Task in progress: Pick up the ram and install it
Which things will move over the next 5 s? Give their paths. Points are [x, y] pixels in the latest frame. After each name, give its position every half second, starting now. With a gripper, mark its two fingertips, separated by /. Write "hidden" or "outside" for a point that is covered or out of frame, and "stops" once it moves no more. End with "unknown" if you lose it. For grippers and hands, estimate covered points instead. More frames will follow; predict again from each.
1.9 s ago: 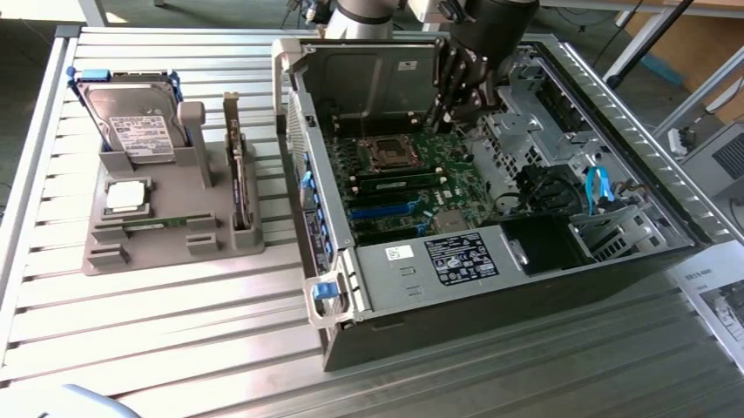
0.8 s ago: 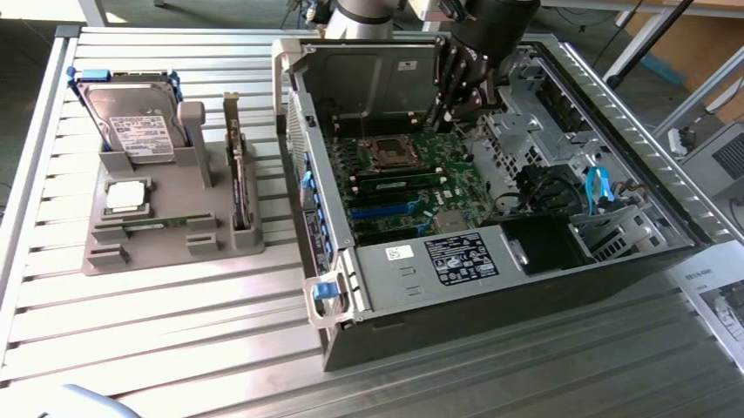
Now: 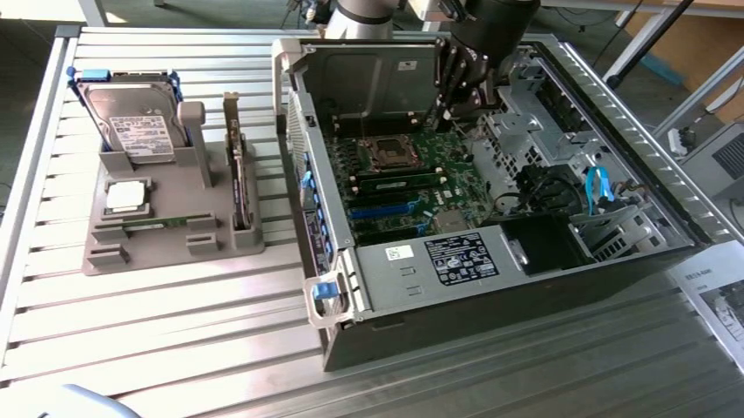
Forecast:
black robot gripper: [429, 128]/[434, 130] [429, 128]/[434, 130] [429, 128]/[434, 130] [429, 128]/[433, 130] [428, 128]/[432, 130] [430, 128]/[435, 130] [434, 128]/[439, 130] [441, 128]/[446, 130] [445, 128]/[449, 131] stops

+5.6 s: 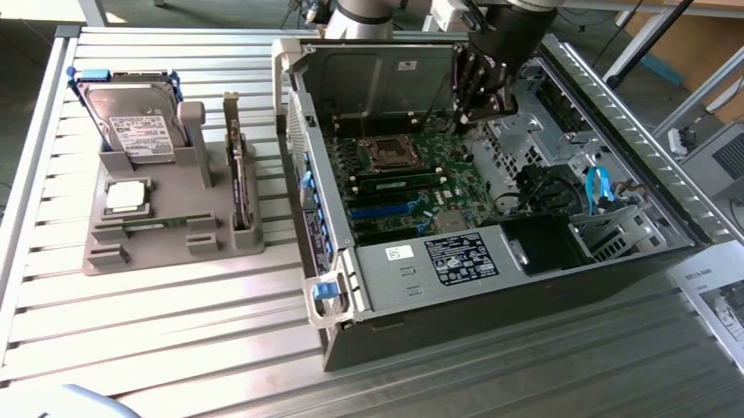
black robot gripper: [448, 132]/[452, 135] [446, 137]/[451, 140] [444, 142]/[449, 145] [443, 147]/[447, 149] [441, 151]/[446, 154] [440, 155]/[445, 157] [439, 159]/[444, 161] [439, 161]/[443, 164] [438, 164]/[443, 167] [437, 167]/[442, 170] [436, 170]/[441, 172]

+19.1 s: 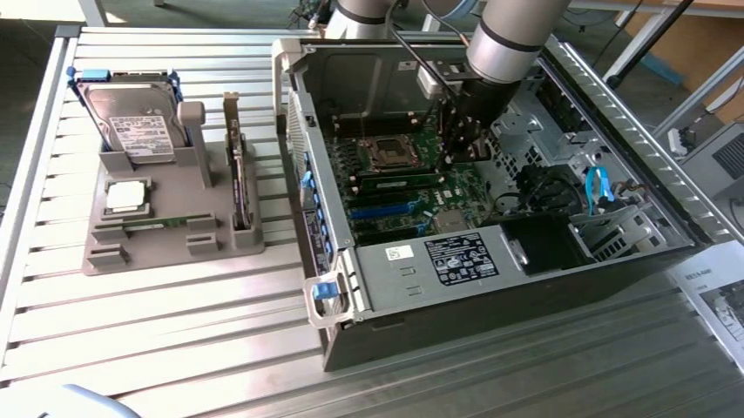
black robot gripper: [438, 172]/[443, 174] [436, 172]/[440, 174] [433, 172]/[438, 174] [428, 172]/[432, 175] [422, 173]/[427, 175] [416, 174]/[421, 176] [411, 174]/[415, 177] [405, 175]/[410, 177] [400, 176]/[405, 178] [396, 176]/[401, 179] [391, 177]/[396, 179]

